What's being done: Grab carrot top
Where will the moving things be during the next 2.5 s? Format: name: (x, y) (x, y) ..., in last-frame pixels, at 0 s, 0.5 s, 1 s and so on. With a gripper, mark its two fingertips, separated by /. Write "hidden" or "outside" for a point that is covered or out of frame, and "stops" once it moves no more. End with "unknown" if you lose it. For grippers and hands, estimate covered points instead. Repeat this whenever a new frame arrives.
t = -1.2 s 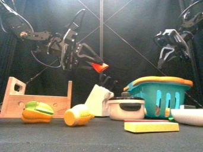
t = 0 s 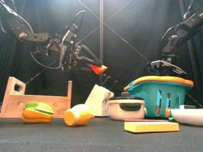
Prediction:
orange carrot tip piece: (99, 69) (97, 70) (97, 71) stops
teal basket with orange handles: (160, 96) (162, 96) (164, 95) (165, 93) (164, 94) (162, 96)
orange carrot top piece: (164, 111) (165, 111) (166, 109) (167, 107) (168, 106) hidden
left gripper: (102, 65)/(96, 70) (101, 66)/(95, 72) (100, 68)/(95, 73) stops
right gripper: (158, 103)/(169, 102) (160, 109)/(173, 108) (162, 110)/(173, 109) (163, 110)/(172, 108) (163, 108)/(172, 107) (159, 104)/(168, 103)

